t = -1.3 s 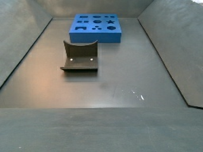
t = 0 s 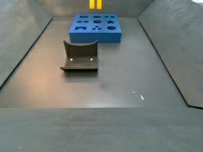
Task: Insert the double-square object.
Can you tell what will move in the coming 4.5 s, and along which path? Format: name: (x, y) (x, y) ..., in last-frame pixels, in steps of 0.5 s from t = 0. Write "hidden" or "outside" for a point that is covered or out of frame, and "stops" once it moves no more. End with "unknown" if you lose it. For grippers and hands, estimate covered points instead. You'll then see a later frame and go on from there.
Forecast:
yellow double-square peg: (95, 4) (92, 5) (88, 6) (84, 7) (82, 7) (83, 9) (82, 9) stops

